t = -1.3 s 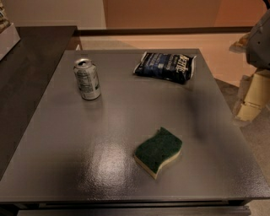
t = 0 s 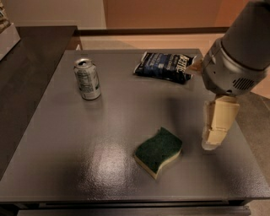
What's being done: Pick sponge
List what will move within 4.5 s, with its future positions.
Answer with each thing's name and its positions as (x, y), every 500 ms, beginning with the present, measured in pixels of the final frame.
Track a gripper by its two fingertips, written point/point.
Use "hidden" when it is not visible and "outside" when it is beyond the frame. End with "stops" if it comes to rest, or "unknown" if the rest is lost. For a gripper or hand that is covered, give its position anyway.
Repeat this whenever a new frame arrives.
green and yellow sponge: (158, 152) (158, 152) (158, 152) (158, 152) (158, 152) (158, 152) (158, 152) (157, 146) (159, 127) (161, 112)
robot gripper: (187, 71)/(208, 148) (171, 86)/(198, 163) (156, 101)/(188, 178) (149, 107)/(182, 182) (146, 112)/(181, 185) (146, 119)/(178, 184) (150, 130)/(170, 172) (152, 130)/(166, 159) (154, 111)/(167, 139) (156, 97)/(168, 125)

